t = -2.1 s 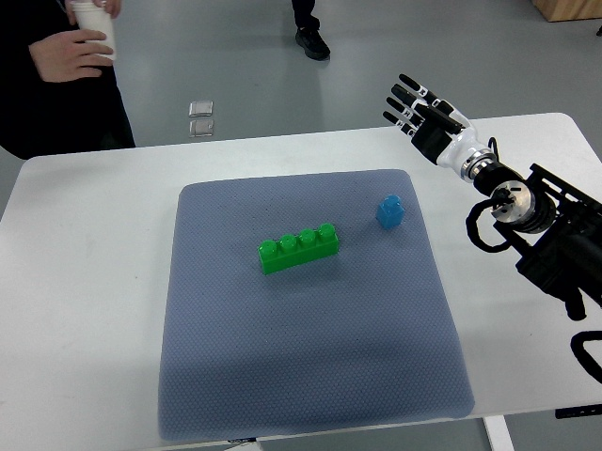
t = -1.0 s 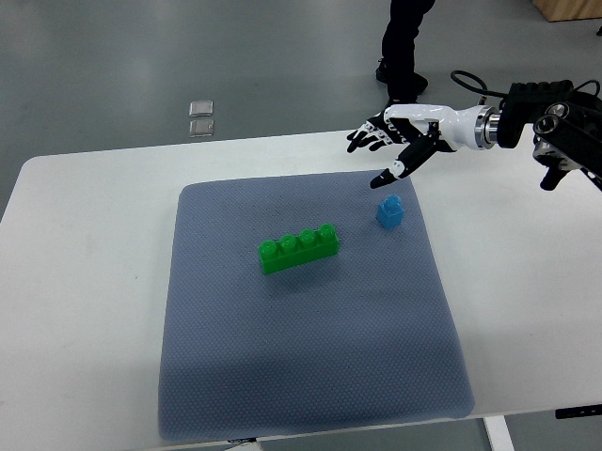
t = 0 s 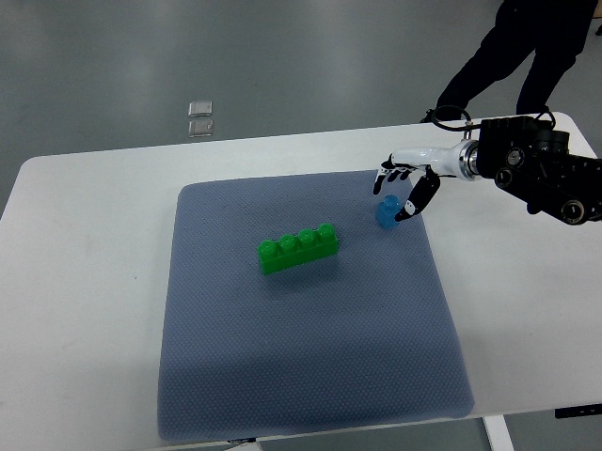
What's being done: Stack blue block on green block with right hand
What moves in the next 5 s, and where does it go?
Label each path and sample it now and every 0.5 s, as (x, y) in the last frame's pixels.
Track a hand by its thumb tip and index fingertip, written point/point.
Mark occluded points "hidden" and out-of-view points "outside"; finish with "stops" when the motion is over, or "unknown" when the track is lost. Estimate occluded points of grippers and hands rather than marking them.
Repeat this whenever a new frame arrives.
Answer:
small blue block: (389, 212) (389, 212) (389, 212) (389, 212) (384, 204) (378, 196) (367, 189) (338, 193) (312, 199) (313, 204) (324, 192)
black and white robot hand: (397, 219)/(375, 193) (396, 219)/(375, 196) (388, 221)/(369, 200) (388, 222)/(370, 202) (383, 212)/(366, 195) (377, 200)/(361, 186) (366, 192)/(350, 180) (337, 197)/(319, 186) (309, 202)/(292, 192) (309, 209)/(292, 198) (320, 199)/(303, 188)

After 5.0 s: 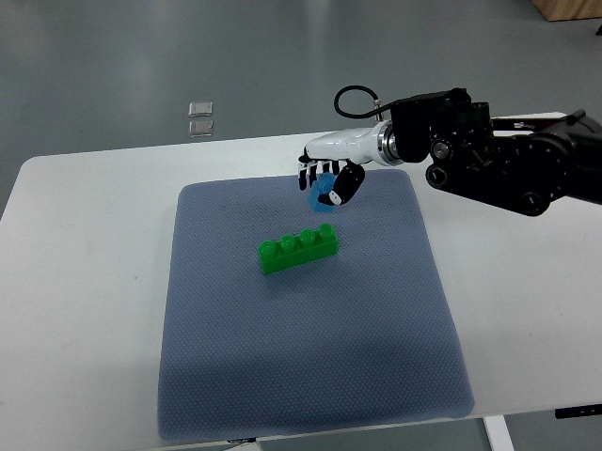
small blue block: (324, 193) (323, 190) (309, 204) (302, 215) (305, 222) (308, 226) stops
black and white robot hand: (320, 199)/(303, 189) (319, 197)/(302, 189) (304, 211)/(287, 205) (296, 222)/(278, 216) (299, 229)/(281, 222) (302, 233)/(284, 226) (303, 237)/(286, 229) (303, 239)/(287, 230) (307, 240)/(289, 228) (313, 243)/(293, 226) (317, 219)/(297, 195)

